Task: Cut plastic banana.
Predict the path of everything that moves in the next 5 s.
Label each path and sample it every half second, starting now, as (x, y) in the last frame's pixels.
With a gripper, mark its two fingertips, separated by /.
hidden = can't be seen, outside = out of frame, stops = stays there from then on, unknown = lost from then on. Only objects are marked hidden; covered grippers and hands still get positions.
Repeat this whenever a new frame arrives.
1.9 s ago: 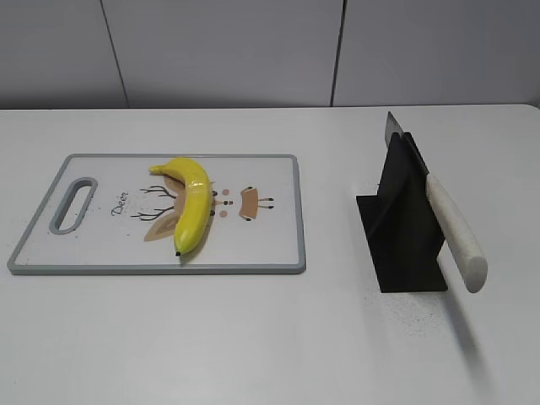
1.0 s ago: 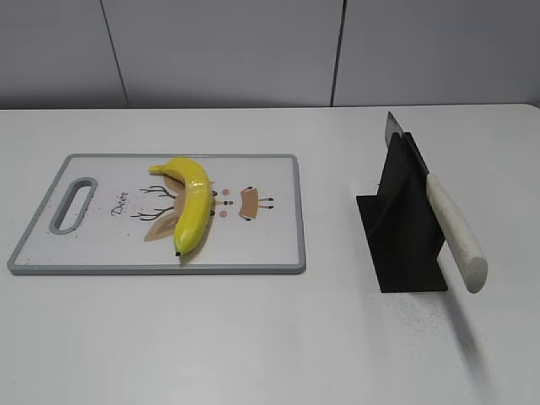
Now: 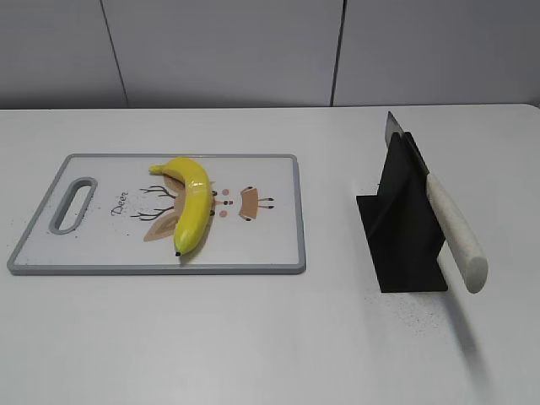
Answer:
white-handled knife: (431, 189) (431, 189) (431, 189) (431, 189) (431, 189) (431, 189) (432, 189) (437, 190) (435, 143) (448, 95) (469, 40)
robot's right gripper: outside outside outside (518, 203)/outside (438, 213)/(486, 215) (426, 237)/(464, 237) (438, 250)/(454, 250) (441, 249)/(458, 250) (435, 187)/(452, 188) (444, 146)/(461, 147) (460, 80)/(477, 81)

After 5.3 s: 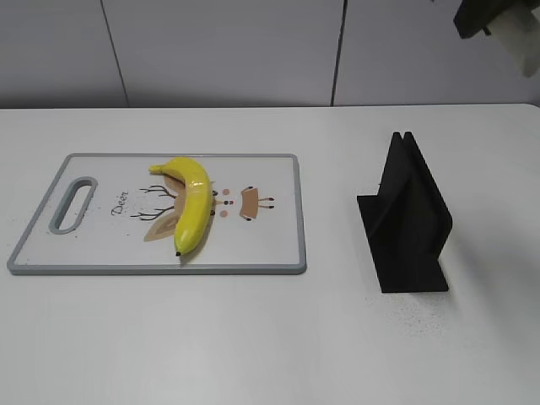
white-handled knife: (481, 2) (403, 17) (335, 41) (268, 56) (236, 79) (218, 106) (212, 121) (214, 121) (218, 136) (225, 171) (230, 178)
robot's left gripper: outside outside outside outside/(25, 27) (114, 17)/(112, 67) (137, 60)/(135, 99) (147, 97)/(144, 128) (148, 110)/(147, 121) (156, 133)/(156, 133) (170, 181)/(170, 181) (177, 186)/(177, 186)
robot's right gripper: (461, 25)/(477, 25) (420, 57)/(432, 53) (388, 79)/(396, 74) (325, 89)/(328, 80) (316, 99)/(316, 90) (294, 129)/(293, 120) (286, 144)/(286, 136) (282, 138)/(281, 130) (285, 137)/(285, 129) (283, 186)/(283, 178) (288, 198)/(288, 191)

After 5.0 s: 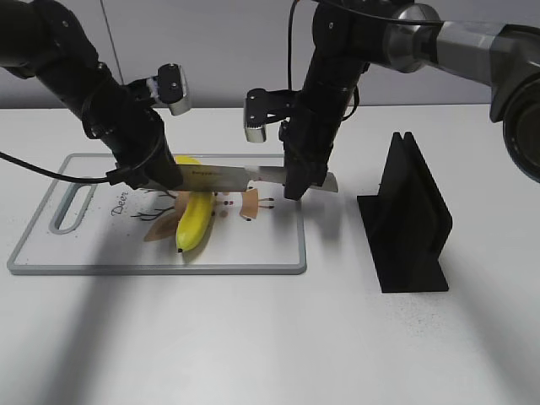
white-handled knife: (230, 178) (230, 167) (230, 139) (233, 114) (255, 89) (333, 2) (435, 11) (465, 69) (472, 110) (460, 136) (450, 140)
robot's left gripper: (177, 186)/(177, 186) (174, 179)/(174, 180) (166, 129)/(166, 135) (157, 72)/(162, 115) outside/(96, 31) outside/(3, 62) outside outside outside outside outside
robot's right gripper: (288, 198)/(288, 191) (287, 186)/(287, 178) (290, 134)/(290, 125) (296, 129)/(295, 120) (309, 119)/(312, 112) (353, 22)/(363, 17) (412, 15)/(429, 16) (495, 122)/(515, 122) (490, 152)/(509, 152) (464, 180)/(482, 179) (455, 183)/(473, 183)

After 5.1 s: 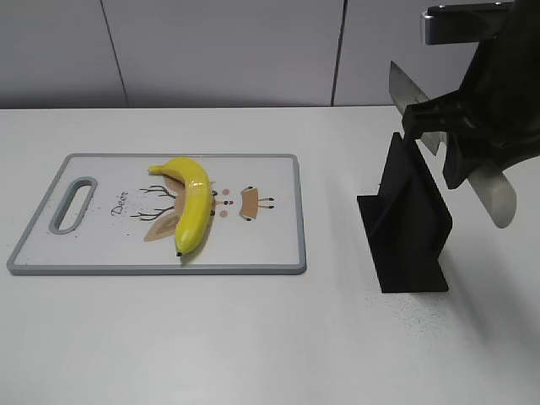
white-handled knife: (448, 139) (441, 154) (433, 179) (430, 181) stops
robot's right gripper: (452, 180)/(469, 180) (447, 193)/(464, 192) (441, 223)/(458, 222) (416, 224)/(479, 218) (458, 194)/(524, 185) outside outside outside outside stops

